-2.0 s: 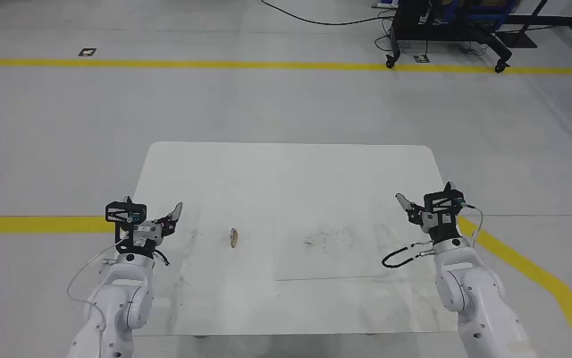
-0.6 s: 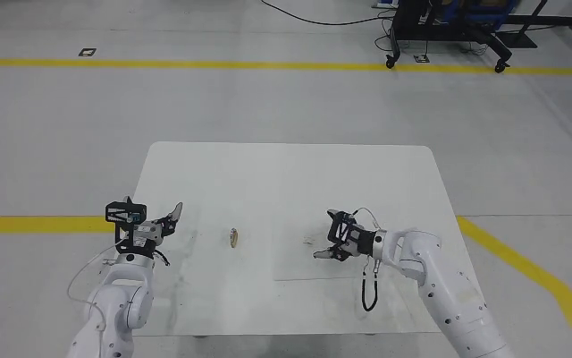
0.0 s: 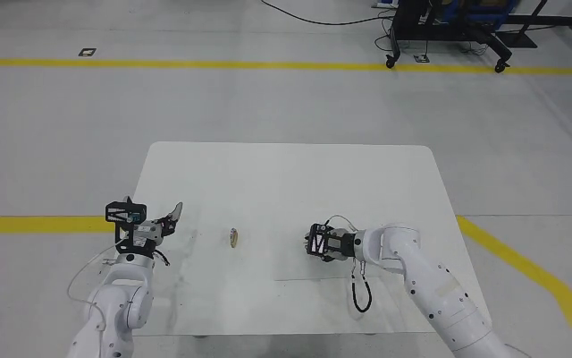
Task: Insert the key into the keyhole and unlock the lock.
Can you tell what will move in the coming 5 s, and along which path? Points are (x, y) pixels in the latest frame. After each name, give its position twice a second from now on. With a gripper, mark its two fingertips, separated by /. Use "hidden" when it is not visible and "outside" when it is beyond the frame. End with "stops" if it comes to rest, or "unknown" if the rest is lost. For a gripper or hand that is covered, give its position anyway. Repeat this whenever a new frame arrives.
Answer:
small silver key: (307, 243) (305, 237) (311, 227) (305, 224) (299, 226) (284, 229) (281, 224) (279, 216) (280, 216) (279, 214) (275, 207)
robot's left gripper: (129, 199)/(187, 206) (130, 199)/(187, 206) (130, 199)/(187, 206) (129, 199)/(187, 206) (139, 189)/(190, 192) (217, 179)/(233, 186) (246, 196)/(244, 209) (271, 210)/(272, 228) (277, 215)/(278, 222) (278, 216)/(279, 221) (276, 214)/(276, 215)
robot's right gripper: (305, 250)/(307, 236) (304, 237)/(304, 237) (311, 226)/(311, 226) (307, 221)/(307, 220) (302, 224)/(302, 223) (287, 226)/(287, 226) (285, 221)/(285, 221) (283, 209)/(283, 209) stops

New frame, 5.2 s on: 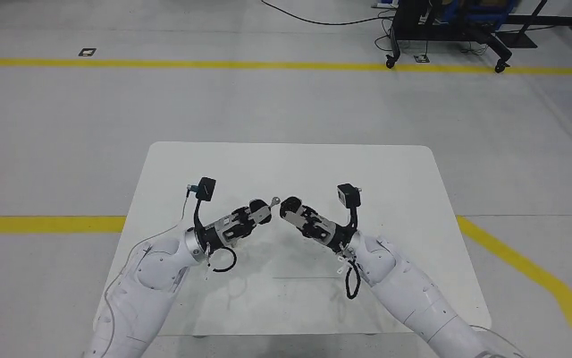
small silver key: (273, 203) (275, 205) (288, 231) (295, 252) (295, 253) (296, 253) (319, 235) (336, 222) stops
robot's left gripper: (270, 208)/(270, 208) (269, 206)/(269, 206) (283, 237)/(283, 238) (292, 257)/(292, 257) (291, 254)/(291, 255) (291, 256)/(291, 257) (286, 245)/(292, 267) (281, 237)/(290, 272) (202, 224)/(240, 253) (217, 231)/(242, 249) (231, 230)/(245, 239)
robot's right gripper: (285, 215)/(282, 203) (293, 225)/(286, 201) (299, 252)/(306, 217) (295, 259)/(299, 236) (296, 256)/(298, 240) (296, 253)/(296, 252) (311, 240)/(311, 239) (339, 222)/(339, 221) stops

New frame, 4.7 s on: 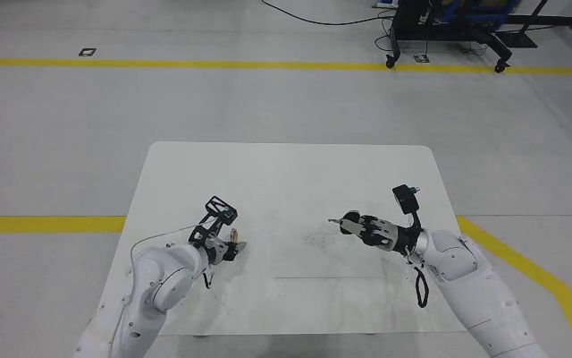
small silver key: (337, 221) (337, 221) (337, 221) (337, 221) (331, 218) (316, 209) (301, 201) (293, 193) (291, 186) (289, 179) (279, 187)
brass padlock: (234, 237) (235, 236) (234, 234) (243, 233) (251, 230) (259, 223) (266, 216) (270, 214) (270, 216) (271, 218) (265, 216)
robot's left gripper: (220, 227)/(249, 248) (232, 229)/(242, 236) (236, 232)/(237, 232) (235, 232)/(235, 232) (250, 221)/(250, 222) (252, 206)/(252, 207) (257, 204)/(256, 203) (258, 198)/(257, 197) (262, 204)/(262, 203) (266, 213)/(265, 213) (266, 214)/(265, 214)
robot's right gripper: (339, 222)/(339, 221) (339, 222)/(339, 221) (339, 222)/(339, 221) (339, 222)/(339, 221) (339, 222)/(339, 221) (333, 206)/(333, 206) (314, 201)/(314, 200) (287, 202)/(287, 202) (276, 198)/(276, 197) (287, 181)/(287, 180) (278, 191)/(278, 191)

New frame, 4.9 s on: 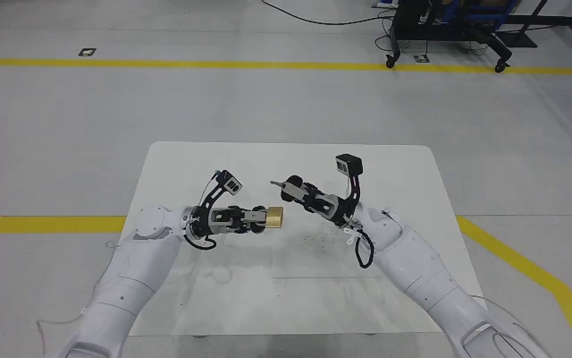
small silver key: (279, 184) (280, 198) (288, 193) (295, 203) (302, 211) (298, 213) (289, 217) stops
brass padlock: (270, 217) (246, 213) (260, 199) (271, 200) (281, 200) (279, 202) (278, 206) stops
robot's left gripper: (267, 216)/(267, 216) (256, 201)/(256, 201) (269, 189)/(269, 188) (279, 192)/(279, 192) (289, 194)/(289, 193) (285, 199)/(285, 199) (286, 204)/(286, 203) stops
robot's right gripper: (282, 185)/(282, 185) (283, 199)/(283, 198) (291, 194)/(291, 194) (299, 190)/(298, 190) (304, 213)/(304, 212) (301, 212)/(301, 212) (287, 219)/(287, 218) (289, 216)/(289, 216) stops

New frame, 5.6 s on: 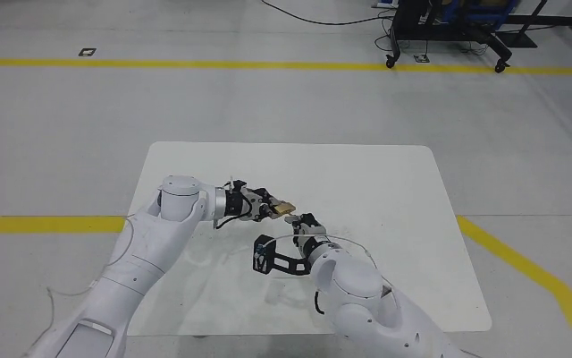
small silver key: (290, 217) (289, 217) (289, 217) (287, 216) (285, 210) (287, 202) (290, 207) (290, 210) (285, 194) stops
brass padlock: (282, 207) (282, 208) (282, 209) (280, 208) (278, 202) (281, 193) (285, 196) (286, 198) (281, 183) stops
robot's left gripper: (286, 204)/(286, 204) (287, 207)/(287, 206) (287, 207)/(287, 207) (287, 205)/(287, 205) (286, 201)/(286, 201) (285, 185)/(285, 184) (291, 189)/(291, 189) (293, 192)/(293, 192) (286, 174)/(286, 173) stops
robot's right gripper: (294, 216)/(294, 216) (293, 216)/(294, 215) (290, 217)/(290, 216) (285, 218)/(286, 212) (281, 246)/(294, 190) (292, 266)/(305, 203) (282, 231)/(282, 231) (290, 218)/(290, 217) (294, 219)/(296, 209) (281, 220)/(297, 197) (280, 212)/(293, 193)

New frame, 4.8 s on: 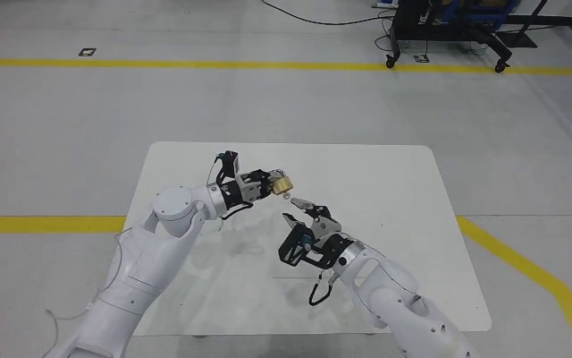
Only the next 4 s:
small silver key: (286, 193) (286, 194) (285, 195) (287, 194) (291, 194) (288, 206) (300, 233) (307, 247) (302, 248)
brass padlock: (281, 183) (281, 183) (281, 184) (282, 184) (284, 184) (285, 193) (296, 222) (300, 237) (295, 238)
robot's left gripper: (285, 174)/(285, 174) (286, 175)/(286, 175) (286, 176)/(286, 175) (286, 176)/(286, 175) (287, 174)/(287, 174) (286, 174)/(286, 173) (304, 216)/(304, 216) (293, 226)/(307, 225) (268, 172)/(301, 162)
robot's right gripper: (282, 215)/(297, 194) (279, 208)/(290, 192) (283, 199)/(285, 196) (285, 198)/(286, 197) (295, 192)/(296, 191) (299, 206)/(318, 180) (340, 213)/(375, 173) stops

